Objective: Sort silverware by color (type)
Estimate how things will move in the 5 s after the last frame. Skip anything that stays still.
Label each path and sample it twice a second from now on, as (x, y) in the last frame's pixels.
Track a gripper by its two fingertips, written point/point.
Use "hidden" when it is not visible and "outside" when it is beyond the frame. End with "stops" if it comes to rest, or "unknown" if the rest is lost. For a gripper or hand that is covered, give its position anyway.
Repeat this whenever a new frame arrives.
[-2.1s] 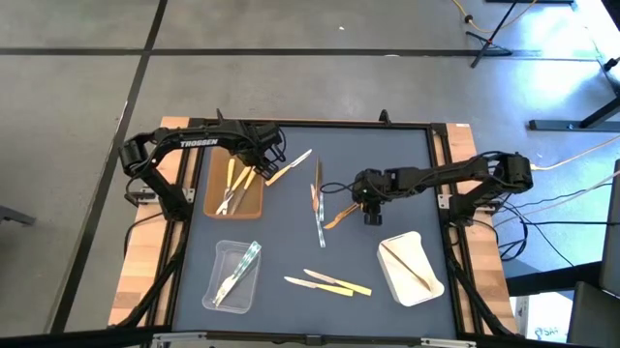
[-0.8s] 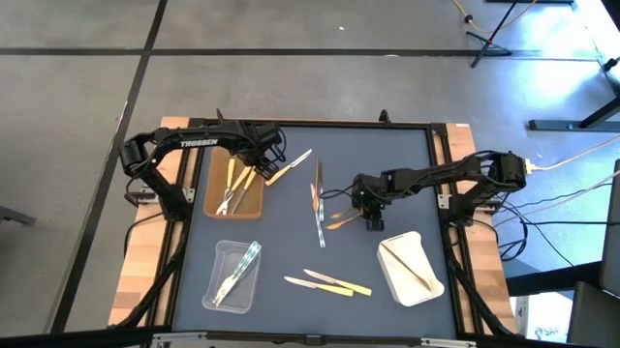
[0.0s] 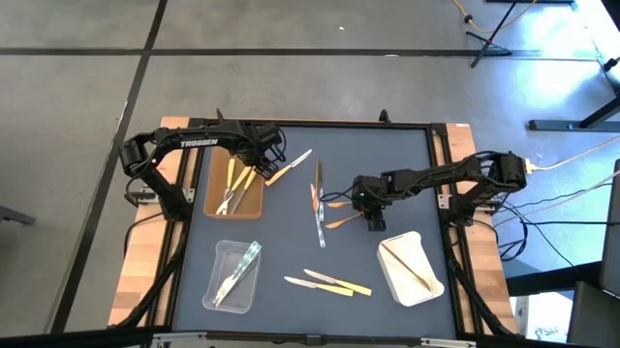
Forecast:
wooden knife: (354, 217) (354, 216) (354, 216) (354, 216) (354, 214) (353, 213) (353, 211) (353, 209) (361, 228) (367, 245) (354, 235)
robot's left gripper: (255, 163)/(261, 168) (255, 163)/(261, 168) (255, 163)/(261, 168) (255, 163)/(261, 168) (257, 166)/(263, 171) (256, 166)/(263, 171) (254, 165)/(261, 170) (252, 157)/(259, 162) (256, 161)/(262, 166) (261, 161)/(267, 167) (305, 163)/(309, 168)
robot's right gripper: (364, 215)/(363, 206) (366, 215)/(365, 206) (366, 215)/(365, 206) (366, 215)/(365, 209) (365, 212)/(365, 212) (365, 212)/(365, 212) (360, 209)/(360, 209) (365, 205)/(365, 205) (368, 213)/(368, 213) (382, 232)/(382, 232) (366, 222)/(366, 222)

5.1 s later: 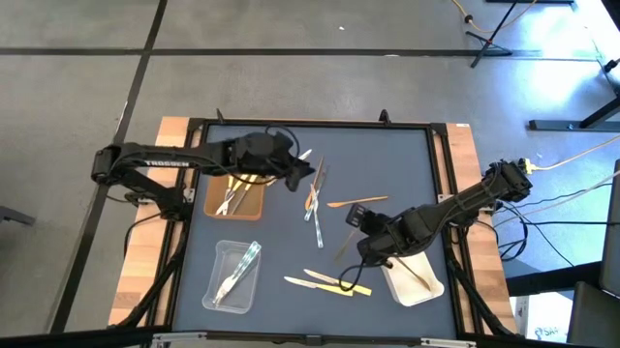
wooden knife: (352, 233) (333, 241) (326, 241) (324, 238) (324, 238) (324, 238) (323, 238) (323, 237) (324, 226) (328, 215) (331, 209)
robot's left gripper: (310, 165)/(314, 170) (316, 187)/(320, 192) (316, 218)/(319, 225) (320, 226)/(323, 233) (328, 233)/(331, 239) (329, 233)/(331, 237) (329, 234)/(329, 234) (330, 233)/(330, 233) (330, 225)/(330, 225) (330, 218)/(330, 218) (333, 210)/(334, 210)
robot's right gripper: (360, 221)/(360, 221) (335, 228)/(335, 228) (333, 224)/(333, 224) (332, 221)/(332, 221) (332, 219)/(331, 219) (332, 220)/(332, 220) (332, 220)/(332, 220) (333, 223)/(329, 222) (334, 225)/(328, 219) (365, 202)/(363, 192) (362, 195)/(365, 185)

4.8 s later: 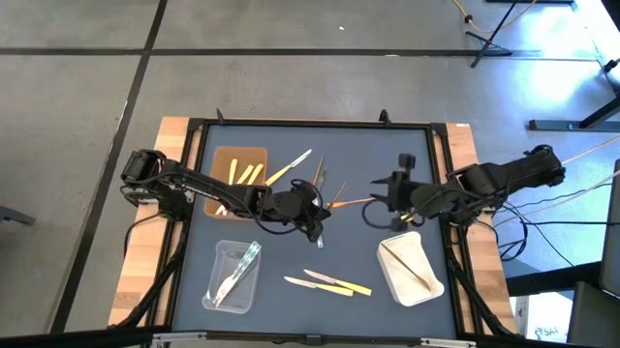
wooden knife: (328, 211) (334, 206) (339, 203) (340, 202) (341, 202) (342, 201) (353, 203) (377, 218) (400, 249) (412, 260) (415, 260)
robot's left gripper: (330, 213)/(330, 214) (339, 205)/(339, 205) (343, 205)/(343, 205) (343, 205)/(343, 205) (342, 205)/(343, 206) (342, 203)/(343, 207) (340, 203)/(343, 211) stops
robot's right gripper: (370, 194)/(372, 184) (355, 191)/(358, 181) (347, 195)/(348, 185) (344, 196)/(345, 185) (339, 194)/(339, 194) (339, 194)/(339, 194) (345, 194)/(345, 194) (378, 215)/(378, 215) (387, 234)/(387, 234) (392, 242)/(392, 242) (396, 242)/(397, 241)

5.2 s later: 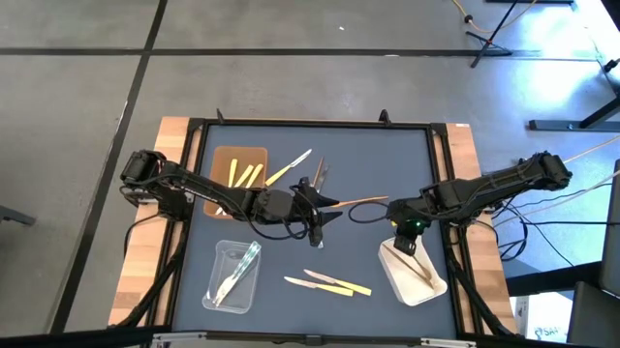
robot's right gripper: (396, 241)/(396, 240) (396, 241)/(396, 240) (394, 240)/(396, 236) (394, 241)/(396, 236) (397, 245)/(398, 241) (398, 247)/(399, 242) (386, 237)/(387, 232) (377, 214)/(378, 209) (375, 200)/(376, 194) stops

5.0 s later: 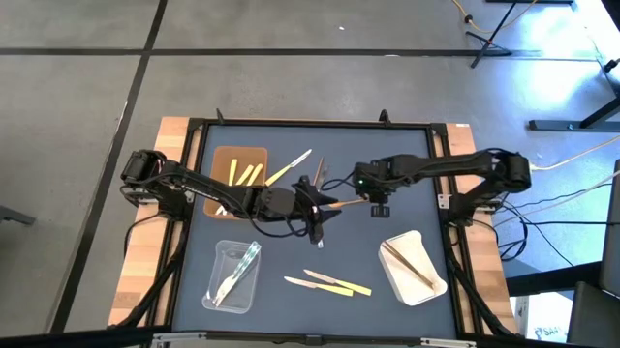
wooden knife: (356, 201) (356, 201) (356, 201) (357, 202) (357, 202) (356, 202) (353, 201) (337, 200) (322, 202) (309, 202) (307, 201)
robot's left gripper: (338, 202)/(341, 210) (338, 204)/(341, 213) (339, 204)/(341, 213) (339, 205)/(341, 213) (333, 211)/(334, 220) (316, 202)/(318, 211) (301, 184)/(303, 193) (290, 184)/(292, 191) (282, 184)/(286, 190) (297, 192)/(301, 198) (302, 198)/(307, 203)
robot's right gripper: (372, 197)/(372, 192) (371, 202)/(371, 197) (370, 203)/(370, 199) (370, 204)/(370, 199) (370, 202)/(370, 202) (370, 202)/(370, 202) (364, 200)/(364, 200) (349, 193)/(349, 193) (336, 191)/(336, 191) (319, 190)/(319, 190) (313, 190)/(313, 190)

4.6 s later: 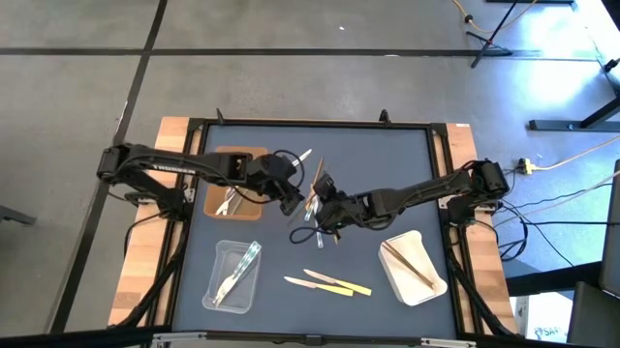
wooden knife: (308, 202) (306, 201) (306, 200) (305, 199) (305, 198) (306, 198) (306, 193) (307, 186) (313, 179) (323, 183) (331, 195)
robot's left gripper: (299, 193)/(304, 198) (303, 197)/(307, 203) (303, 199)/(307, 204) (304, 201)/(305, 202) (304, 201)/(305, 201) (306, 200)/(306, 201) (307, 197)/(307, 197) (306, 187)/(306, 187) (312, 180)/(312, 180) (327, 185)/(327, 185) (329, 198)/(329, 199)
robot's right gripper: (317, 191)/(317, 191) (313, 190)/(313, 190) (312, 188)/(312, 188) (311, 188)/(311, 188) (312, 188)/(311, 187) (313, 192)/(310, 188) (316, 193)/(313, 189) (345, 188)/(344, 181) (377, 177)/(381, 170) (349, 191)/(351, 183) (339, 195)/(338, 187)

